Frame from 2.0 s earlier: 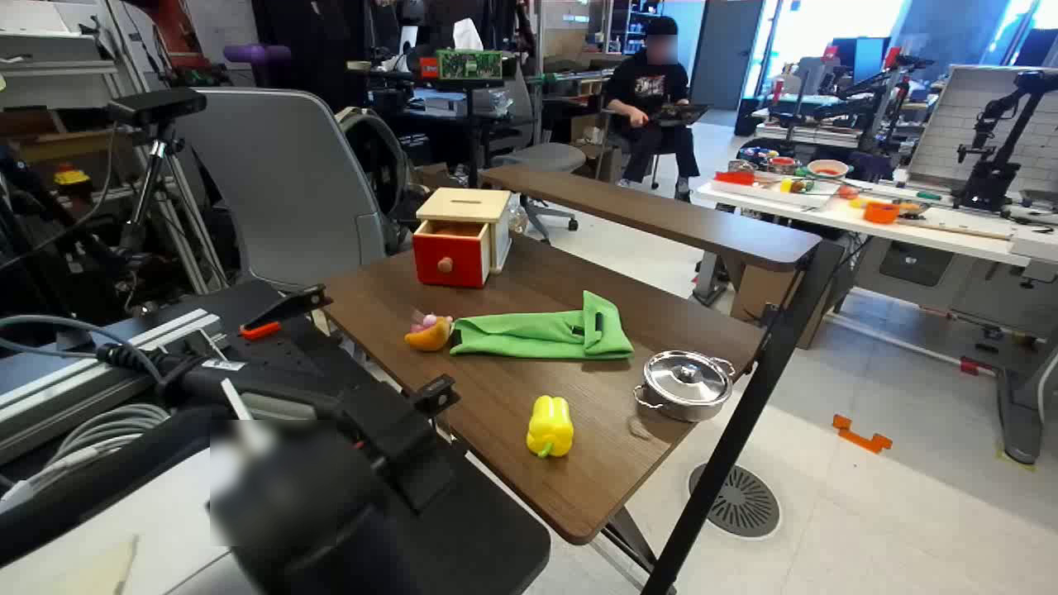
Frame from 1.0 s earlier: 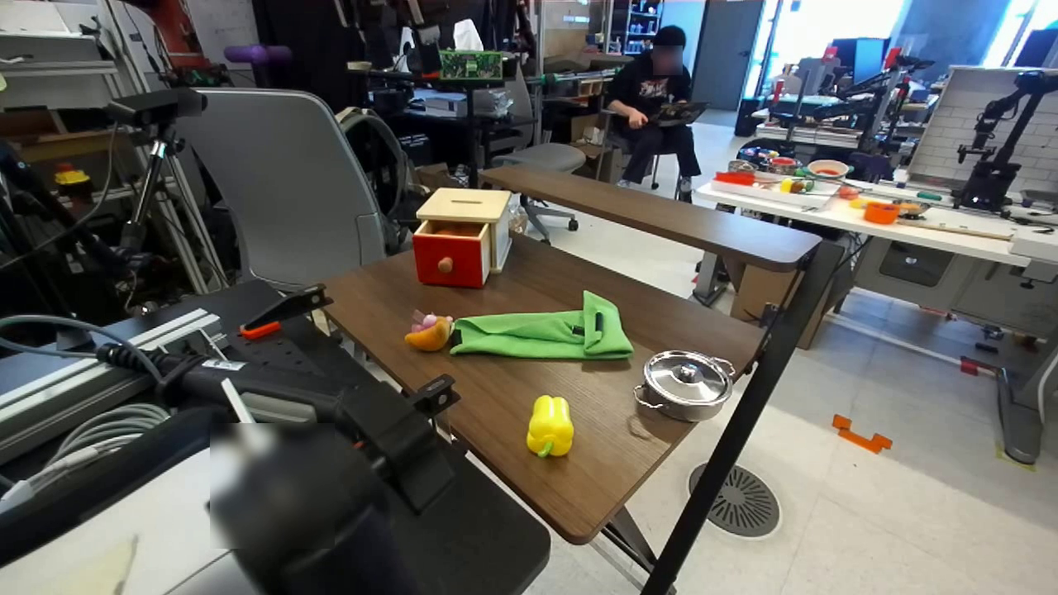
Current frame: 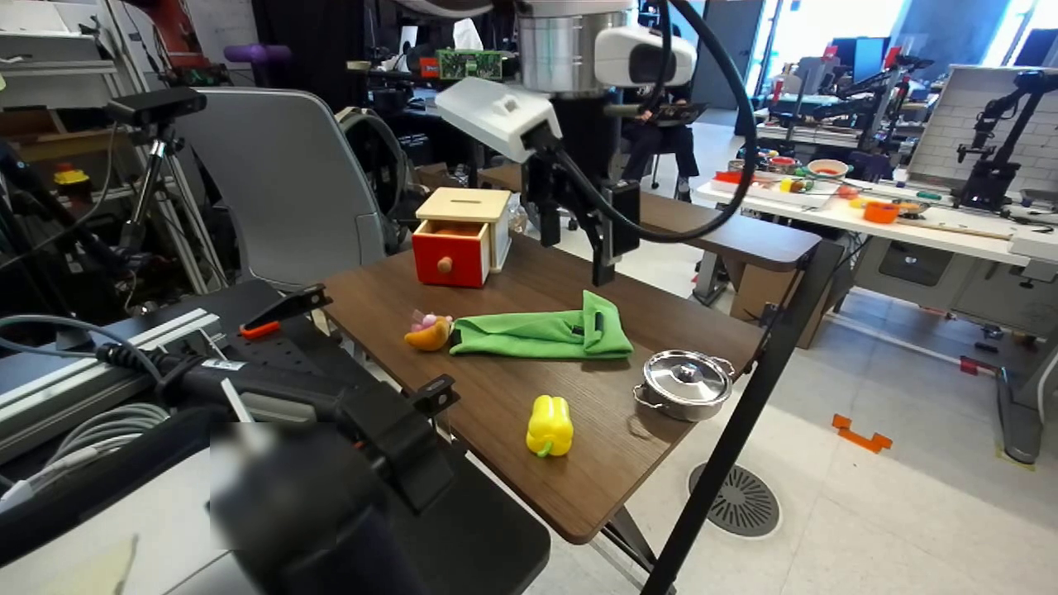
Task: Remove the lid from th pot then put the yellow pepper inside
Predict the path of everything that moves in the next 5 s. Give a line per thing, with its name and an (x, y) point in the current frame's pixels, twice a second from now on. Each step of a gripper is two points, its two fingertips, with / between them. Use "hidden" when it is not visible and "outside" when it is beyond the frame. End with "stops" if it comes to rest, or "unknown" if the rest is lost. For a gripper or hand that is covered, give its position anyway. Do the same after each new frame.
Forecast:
steel pot lid: (686, 377) (686, 377) (686, 377) (686, 377) (689, 373) (690, 357) (684, 329) (672, 307) (657, 327) (664, 331) (665, 337)
gripper: (600, 281)/(552, 246) (677, 352)/(623, 306) (701, 394)/(650, 344) (707, 392)/(662, 345) (696, 383)/(678, 363) (695, 370)/(685, 360) (701, 324)/(692, 315) (675, 309)/(666, 301) (657, 335)/(650, 327) (668, 337)/(660, 329) (669, 341)/(661, 333)

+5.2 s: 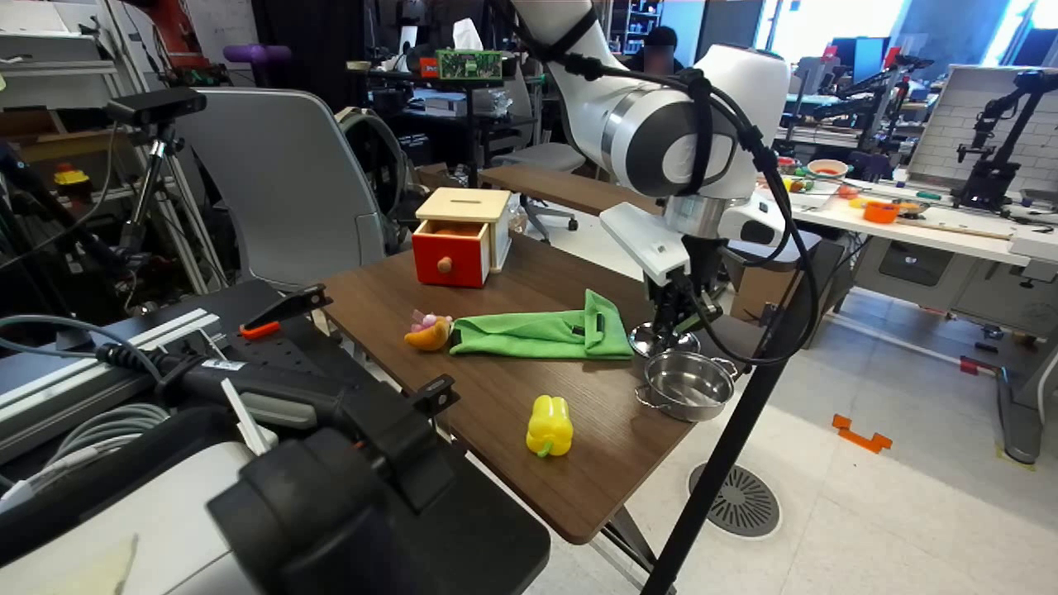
gripper: (669, 345)/(659, 334) (686, 344)/(657, 312) (664, 294)/(625, 263) (591, 284)/(542, 260) (525, 324)/(461, 303) (524, 390)/(444, 367) (565, 431)/(478, 400) (608, 442)/(524, 408) (584, 428)/(509, 399) (564, 426)/(524, 410) (565, 422)/(529, 405)

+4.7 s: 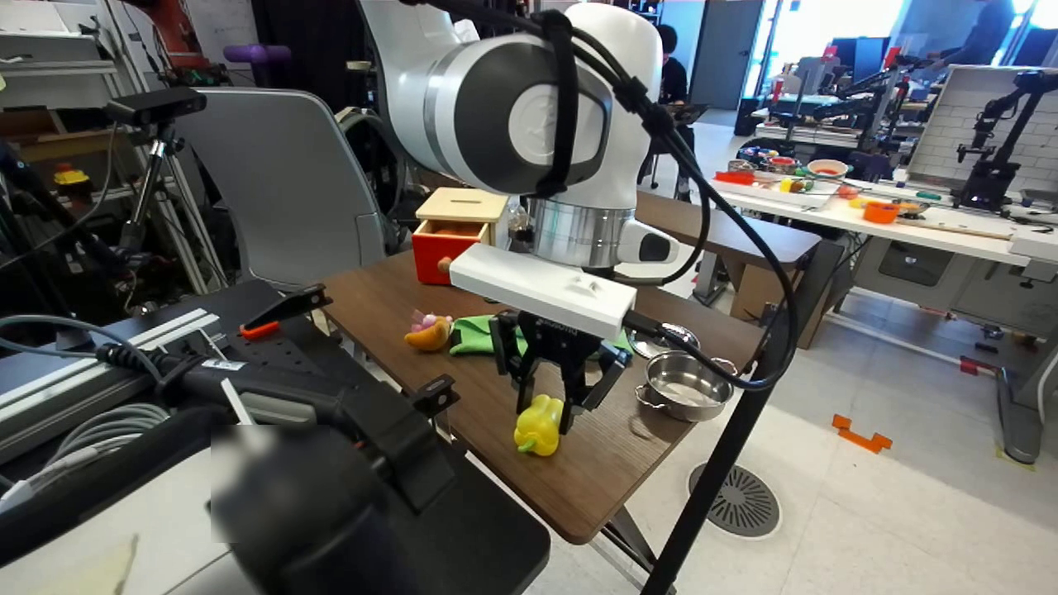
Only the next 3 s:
yellow bell pepper: (539, 425) (556, 398) (612, 371) (660, 356) (683, 366) (692, 372) (690, 377)
gripper: (563, 428)/(525, 412) (575, 406)/(539, 390) (642, 363)/(603, 347) (686, 360)/(647, 343) (707, 373)/(670, 356) (716, 379)/(680, 361) (725, 388)/(675, 361)

